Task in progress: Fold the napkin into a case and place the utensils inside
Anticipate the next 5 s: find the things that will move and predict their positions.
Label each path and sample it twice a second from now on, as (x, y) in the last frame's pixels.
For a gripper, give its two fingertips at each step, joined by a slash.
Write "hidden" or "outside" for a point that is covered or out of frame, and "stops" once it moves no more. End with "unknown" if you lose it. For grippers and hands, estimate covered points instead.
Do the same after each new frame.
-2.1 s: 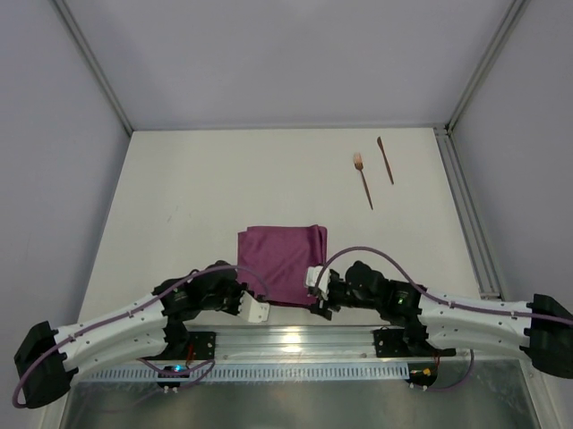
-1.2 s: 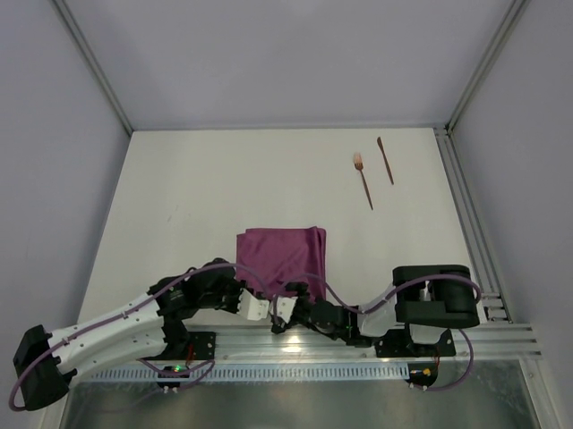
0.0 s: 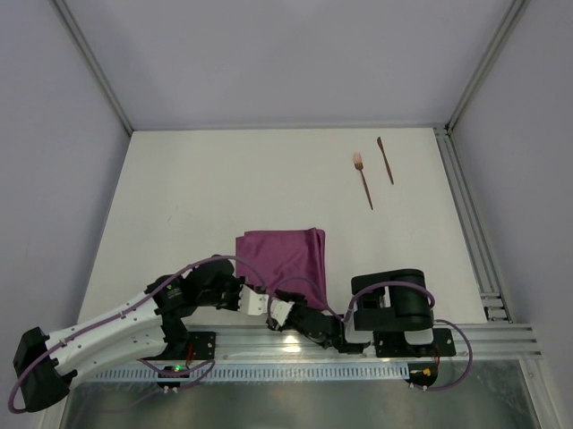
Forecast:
robot's left gripper: (247, 292)/(247, 292) (244, 291)/(244, 291) (241, 289)/(241, 289) (238, 288)/(238, 288) (236, 289)/(236, 289) (238, 286)/(235, 308) (248, 278)/(244, 310) (247, 287)/(247, 287) (241, 296)/(241, 296) (241, 284)/(241, 284) (238, 280)/(238, 280)
robot's right gripper: (267, 304)/(274, 289) (287, 299)/(294, 289) (298, 301)/(305, 292) (300, 302)/(301, 300) (301, 302)/(301, 302) (300, 303)/(300, 303) (301, 299)/(301, 299) (299, 298)/(299, 298) (295, 307)/(295, 307) (297, 292)/(297, 292) (297, 286)/(297, 285)

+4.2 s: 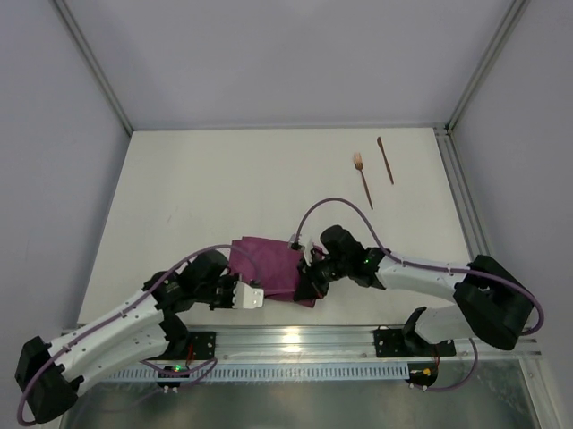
purple cloth napkin: (274, 270) (273, 267) (272, 265) (271, 262) (272, 260) (273, 259) (274, 257) (270, 260) (266, 263) (262, 266) (260, 262)
robot's left gripper: (239, 295)/(239, 295) (240, 280)/(240, 281) (238, 280)/(238, 280) (236, 282)/(236, 282) (237, 277)/(237, 277) (237, 277)/(237, 277) (237, 277)/(237, 277) (236, 276)/(236, 276) (227, 286)/(227, 286) (232, 272)/(232, 272) (229, 262)/(230, 278)
robot's right gripper: (294, 298)/(294, 298) (298, 288)/(298, 288) (297, 289)/(301, 284) (296, 297)/(301, 286) (291, 305)/(298, 290) (291, 309)/(299, 291) (294, 306)/(303, 286) (298, 295)/(299, 294) (288, 319)/(288, 319) (294, 299)/(294, 299) (289, 292)/(289, 292)

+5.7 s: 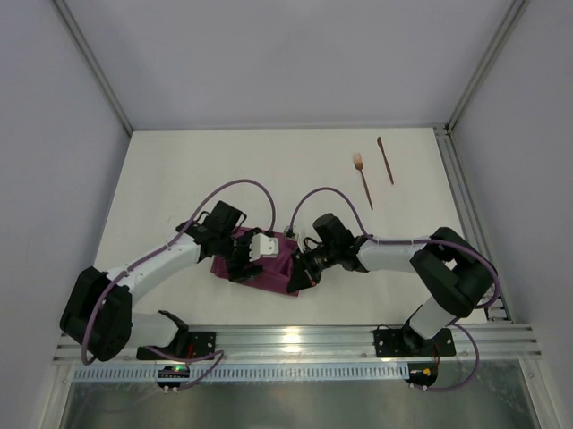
robot's left gripper: (255, 257)/(255, 279) (257, 270)/(257, 270) (260, 266)/(259, 282) (260, 274)/(260, 274) (258, 272)/(258, 272) (256, 271)/(256, 271) (256, 271)/(256, 271) (256, 271)/(256, 271) (256, 272)/(256, 272) (254, 264)/(254, 264) (256, 259)/(256, 259)
robot's right gripper: (288, 290)/(288, 290) (288, 291)/(288, 291) (288, 291)/(288, 291) (288, 291)/(288, 291) (294, 280)/(298, 273) (290, 254)/(290, 254) (292, 236)/(299, 233) (293, 238)/(300, 236) (296, 237)/(296, 237) (298, 245)/(298, 245) (298, 249)/(298, 249)

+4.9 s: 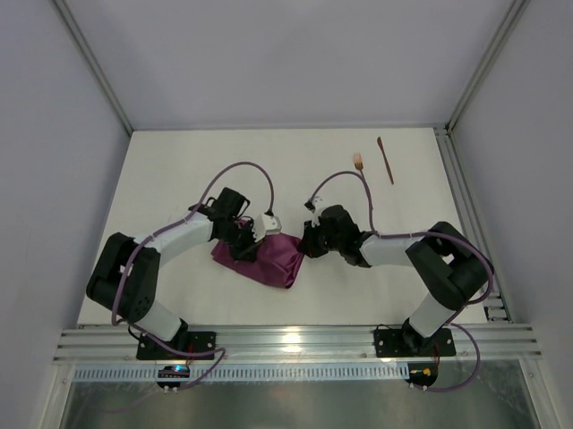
robot's left gripper: (255, 260)/(255, 260) (256, 260)/(256, 260) (255, 259)/(255, 259) (255, 259)/(256, 260) (255, 259)/(256, 260) (249, 250)/(253, 261) (229, 246)/(232, 251) (226, 232)/(235, 244) (208, 228)/(219, 235) (221, 233)/(222, 234) (224, 237)/(225, 238)
robot's right gripper: (298, 249)/(298, 249) (298, 250)/(298, 250) (298, 251)/(304, 248) (291, 254)/(302, 246) (284, 271)/(292, 265) (288, 269)/(288, 269) (288, 267)/(288, 267) (289, 266)/(289, 266) (288, 265)/(288, 265) (286, 263)/(286, 263) (283, 263)/(283, 263)

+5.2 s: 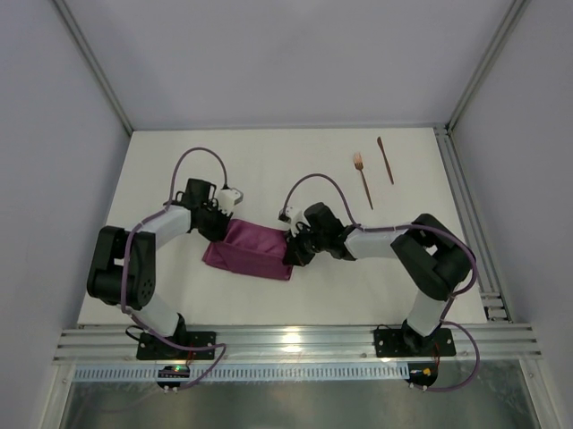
robot's left gripper: (223, 237)/(224, 238) (208, 215)/(218, 223) (223, 245)/(231, 257) (227, 250)/(228, 251) (228, 251)/(228, 251) (228, 251)/(228, 251) (226, 253)/(226, 253) (224, 254)/(224, 254) (228, 249)/(228, 249) stops
robot's right gripper: (284, 262)/(284, 262) (283, 261)/(283, 261) (283, 261)/(283, 261) (284, 260)/(284, 260) (283, 242)/(291, 236) (287, 236)/(297, 232) (292, 236)/(292, 236) (293, 236)/(293, 236) (291, 237)/(296, 234) (292, 227)/(295, 225) (277, 267)/(277, 267)

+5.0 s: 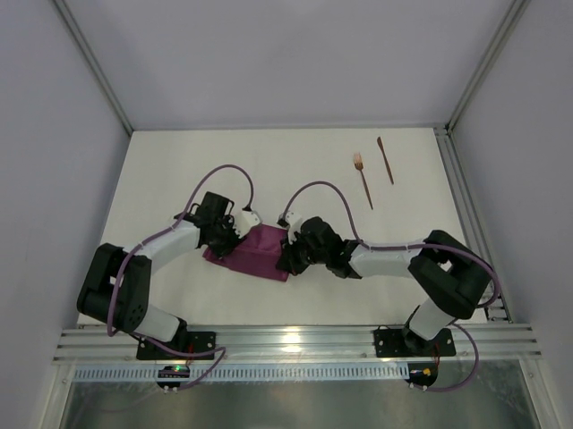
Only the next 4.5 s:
robot's left gripper: (227, 246)/(230, 252) (227, 233)/(231, 238) (221, 249)/(222, 249) (220, 242)/(222, 244) (214, 254)/(214, 255) (214, 246)/(217, 249) (213, 218)/(223, 226) (221, 217)/(233, 228) (234, 213)/(241, 227) (240, 228)/(241, 233)
robot's right gripper: (277, 266)/(277, 266) (281, 267)/(281, 267) (282, 266)/(282, 266) (282, 266)/(282, 266) (282, 266)/(282, 266) (282, 265)/(282, 265) (284, 263)/(284, 263) (287, 260)/(287, 260) stops

